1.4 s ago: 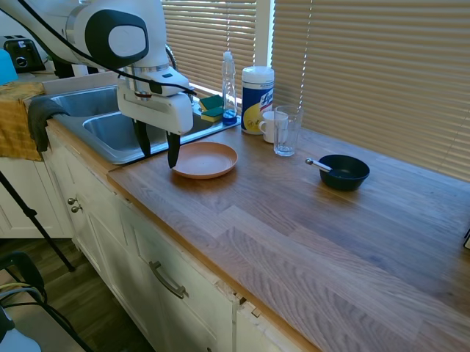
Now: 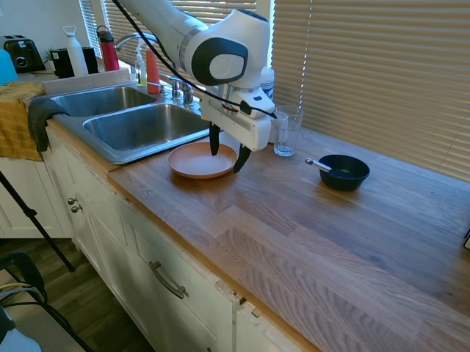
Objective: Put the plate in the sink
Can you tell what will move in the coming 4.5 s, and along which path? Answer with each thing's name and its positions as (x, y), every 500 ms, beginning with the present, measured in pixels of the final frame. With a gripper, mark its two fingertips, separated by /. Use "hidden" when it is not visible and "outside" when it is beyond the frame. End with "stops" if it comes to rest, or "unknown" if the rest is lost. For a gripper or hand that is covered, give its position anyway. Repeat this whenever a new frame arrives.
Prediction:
orange plate: (203, 160) (203, 160) (200, 159) (197, 158) (197, 157) (191, 147) (175, 127) (147, 114) (140, 131) (144, 142)
gripper: (236, 171)/(216, 155) (233, 175)/(213, 159) (228, 174)/(213, 162) (221, 174)/(214, 169) (219, 170)/(219, 170) (219, 157)/(219, 157) (194, 121)/(194, 121) (162, 108)/(162, 108) (157, 129)/(157, 129) (162, 140)/(162, 140)

